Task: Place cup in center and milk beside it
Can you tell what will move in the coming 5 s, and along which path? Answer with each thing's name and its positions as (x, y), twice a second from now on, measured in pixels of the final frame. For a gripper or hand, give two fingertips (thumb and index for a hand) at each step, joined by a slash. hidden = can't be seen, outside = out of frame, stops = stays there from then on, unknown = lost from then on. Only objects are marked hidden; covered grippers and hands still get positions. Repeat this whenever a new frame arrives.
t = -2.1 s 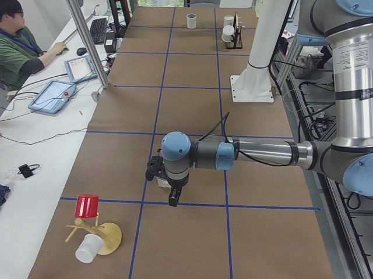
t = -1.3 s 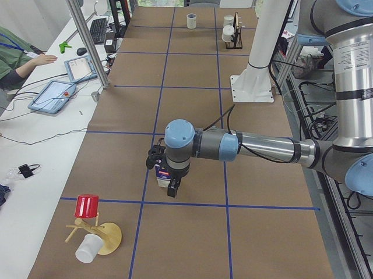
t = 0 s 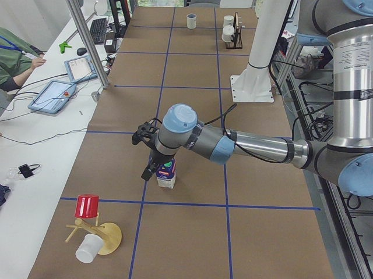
white cup: (191, 21) (191, 21) (191, 21) (191, 21) (184, 22) (175, 24) (170, 40) (174, 63) (186, 76) stops
human hand on the left: (41, 58)/(46, 60) (41, 58)/(46, 60) (41, 58)/(46, 60) (41, 58)/(46, 60) (41, 58)/(46, 60) (41, 58)/(46, 60) (41, 58)/(46, 60) (41, 58)/(46, 60) (41, 56)/(46, 58) (43, 46)/(46, 49) (44, 37)/(47, 40)
human hand on the right: (40, 56)/(44, 55) (40, 56)/(44, 55) (40, 56)/(44, 55) (40, 56)/(44, 55) (40, 56)/(44, 55) (40, 56)/(44, 55) (40, 56)/(44, 55) (39, 56)/(44, 55) (41, 54)/(45, 55) (49, 48)/(54, 50) (57, 42)/(62, 45)
robot's right gripper: (188, 7)/(186, 1) (191, 14)/(189, 9) (192, 18)/(189, 13) (191, 18)/(190, 17) (188, 18)/(188, 17) (173, 20)/(173, 20) (168, 44)/(168, 44) (178, 63)/(178, 63) (187, 71)/(187, 70) (189, 72)/(189, 72) (184, 69)/(184, 65)

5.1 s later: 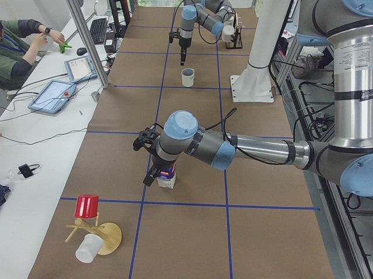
blue and white milk carton: (166, 173) (166, 173) (166, 173) (166, 173) (166, 173) (166, 173) (166, 173) (166, 173) (166, 167) (166, 146) (172, 115)
human hand on the left: (44, 35)/(47, 37) (47, 33)/(49, 35) (50, 31)/(53, 34) (53, 31)/(58, 34) (54, 36)/(59, 38) (55, 40)/(59, 42) (51, 44)/(55, 47) (47, 48)/(52, 52) (45, 51)/(49, 55) (43, 52)/(46, 56) (41, 52)/(44, 57)
human hand on the right: (59, 41)/(65, 44) (59, 40)/(64, 43) (57, 39)/(63, 40) (54, 35)/(59, 35) outside (56, 38)/(60, 41) outside outside outside outside outside
robot's left gripper: (148, 183)/(161, 165) (146, 177)/(160, 161) (147, 166)/(160, 150) (153, 167)/(163, 150) (154, 174)/(163, 157) (159, 170)/(167, 153) (161, 173)/(168, 157) (164, 171)/(169, 160) (164, 167)/(168, 160) (163, 145)/(166, 137) (170, 107)/(171, 101)
robot's right gripper: (181, 65)/(182, 60) (166, 42)/(166, 36) (160, 17)/(159, 11) (179, 5)/outside (186, 5)/outside stops

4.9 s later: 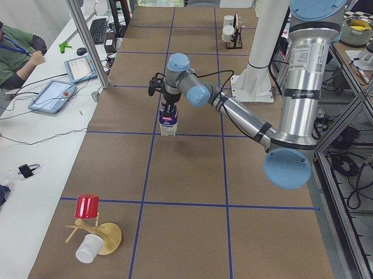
blue and white milk carton: (168, 120) (180, 99) (190, 80) stops
robot's left gripper: (167, 118)/(169, 111) (182, 83)/(182, 78) (190, 74)/(190, 70) (192, 75)/(192, 70) (191, 76)/(191, 70) (189, 71)/(190, 62) (170, 85)/(177, 76) (155, 132)/(164, 119) (154, 171)/(160, 155) (165, 194)/(169, 175) (169, 193)/(172, 173)

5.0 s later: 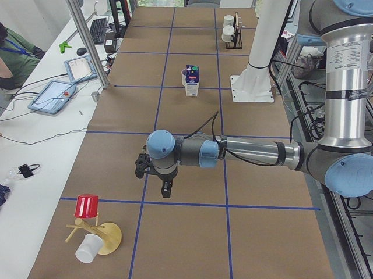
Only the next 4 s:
robot's left gripper: (169, 193)/(172, 173) (167, 192)/(171, 172) (169, 194)/(173, 174) (173, 198)/(176, 177) (175, 199)/(178, 179) (177, 201)/(179, 180) (177, 201)/(179, 180) (178, 202)/(180, 181) (180, 203)/(181, 182)

